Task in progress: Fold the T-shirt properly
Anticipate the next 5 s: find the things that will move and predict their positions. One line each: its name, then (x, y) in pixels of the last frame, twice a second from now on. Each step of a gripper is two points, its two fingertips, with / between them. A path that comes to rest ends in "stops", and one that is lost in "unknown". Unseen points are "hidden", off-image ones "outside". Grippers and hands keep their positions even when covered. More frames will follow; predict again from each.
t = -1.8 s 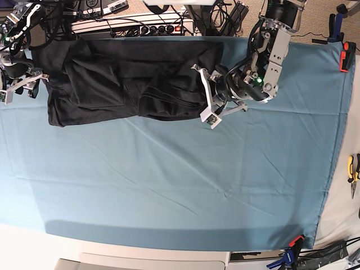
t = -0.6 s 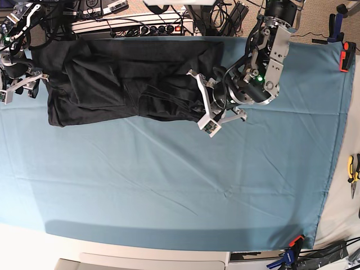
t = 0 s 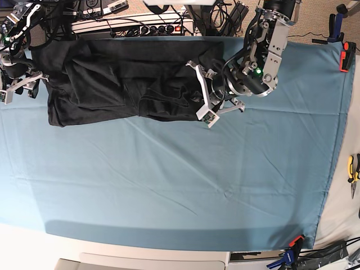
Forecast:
robot's left gripper: (194, 99)/(194, 99) (205, 104)/(205, 104) (200, 95)/(200, 94) (184, 87)/(184, 87) (153, 56)/(152, 55) (161, 52)/(160, 49) (164, 62)/(159, 52) (167, 69)/(161, 56) (171, 73)/(165, 61) (172, 76)/(171, 75) (150, 54)/(150, 53)

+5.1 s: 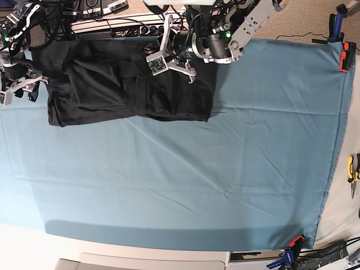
black T-shirt with colourful line print: (128, 80) (128, 79) (129, 79) (129, 79) (129, 79) (130, 79) (143, 78) (157, 78) (166, 78) (169, 78) (171, 78)
robot's left gripper: (148, 51)/(148, 51) (148, 46)/(146, 42) (161, 66)/(154, 52) (164, 67)/(157, 52) (166, 68)/(158, 53) (166, 68)/(158, 53) (179, 80)/(170, 66) (213, 102)/(201, 91) (267, 117)/(254, 108) stops
robot's right gripper: (39, 94)/(27, 92) (39, 94)/(27, 92) (35, 92)/(23, 89) (45, 101)/(37, 93) (66, 95)/(57, 91) (68, 89)/(67, 88) (71, 108)/(70, 108) (119, 83)/(118, 84) (163, 72)/(161, 73) (170, 88)/(168, 89) (187, 82)/(186, 83)

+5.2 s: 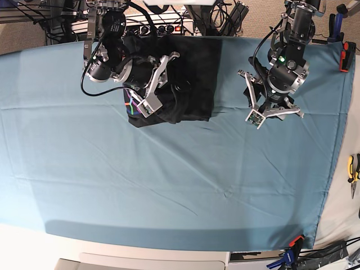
robot's left gripper: (268, 117)/(255, 109) (267, 118)/(254, 110) (267, 118)/(254, 110) (266, 118)/(253, 109) (265, 115)/(252, 107) (265, 115)/(251, 107) (265, 115)/(251, 107) (261, 111)/(248, 103) (259, 110)/(246, 102) (258, 108)/(245, 99) (258, 107)/(245, 98)
robot's right gripper: (188, 82)/(187, 83) (190, 80)/(189, 82) (195, 76)/(193, 78) (216, 66)/(210, 74) (152, 97)/(151, 97) (144, 75)/(144, 75) (202, 47)/(202, 48) (163, 90)/(148, 100) (128, 106)/(112, 106) (137, 112)/(121, 111) (162, 107)/(146, 109)

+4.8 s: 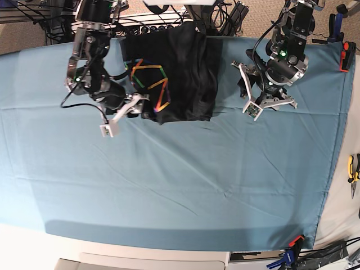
robot's left gripper: (258, 107)/(245, 99) (258, 107)/(245, 98) (254, 104)/(241, 96) (249, 83)/(236, 76) (234, 55)/(218, 45) (211, 50)/(193, 38) (224, 57)/(203, 45) (224, 55)/(203, 43) (220, 52)/(200, 41) (209, 50)/(188, 38) (213, 52)/(193, 41)
robot's right gripper: (159, 107)/(143, 109) (161, 108)/(145, 109) (151, 109)/(148, 110) (144, 113)/(142, 114) stops

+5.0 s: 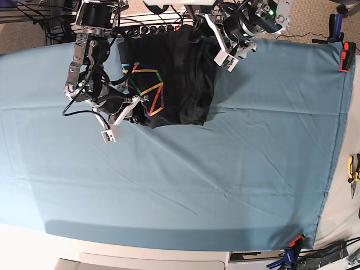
black T-shirt with colourful line print: (169, 76) (169, 76) (169, 76) (168, 76) (167, 80) (167, 84) (170, 87) (179, 89) (187, 89) stops
robot's left gripper: (213, 52)/(193, 41) (210, 53)/(191, 43) (206, 50)/(190, 42) (191, 43)/(189, 42) (199, 49)/(197, 48) (206, 67)/(205, 66) (210, 86)/(208, 85) (232, 107)/(231, 106) (233, 125)/(231, 124) (231, 130)/(229, 129) (230, 130)/(229, 129)
robot's right gripper: (144, 113)/(142, 114) (144, 113)/(142, 114) (144, 113)/(142, 114) (144, 113)/(142, 114) (141, 113)/(138, 114) (130, 106)/(128, 107) (137, 89)/(135, 89) (144, 73)/(142, 74) (156, 61)/(154, 62) (162, 59)/(160, 59) (167, 58)/(165, 59)

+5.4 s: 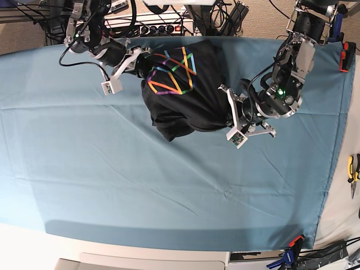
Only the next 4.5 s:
black T-shirt with colourful line print: (187, 88) (194, 87) (199, 87) stops
robot's left gripper: (230, 126)/(229, 125) (224, 127)/(222, 126) (227, 128)/(225, 127) (227, 128)/(226, 127) (231, 130)/(227, 127) (240, 136)/(227, 125) (272, 150)/(258, 140) (276, 144)/(263, 137) (273, 117)/(261, 111) (268, 116)/(256, 110)
robot's right gripper: (152, 67)/(150, 68) (182, 55)/(180, 56) (177, 55)/(175, 56) (172, 58)/(170, 59) (170, 60)/(168, 60) (150, 83)/(144, 85) (144, 94)/(138, 96) (155, 104)/(145, 111) (154, 115)/(139, 124) (176, 105)/(163, 116)

